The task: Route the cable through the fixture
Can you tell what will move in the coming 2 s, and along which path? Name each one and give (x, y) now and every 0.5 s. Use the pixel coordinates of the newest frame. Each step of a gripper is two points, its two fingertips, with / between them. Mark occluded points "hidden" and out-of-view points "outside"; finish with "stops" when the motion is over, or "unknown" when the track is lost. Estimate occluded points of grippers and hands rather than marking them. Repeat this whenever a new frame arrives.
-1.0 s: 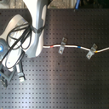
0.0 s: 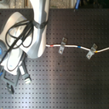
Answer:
robot's right gripper: (27, 53)/(27, 52) (26, 52)/(26, 51) (23, 50)/(24, 49) (23, 49)/(23, 48) (23, 46)/(24, 46)

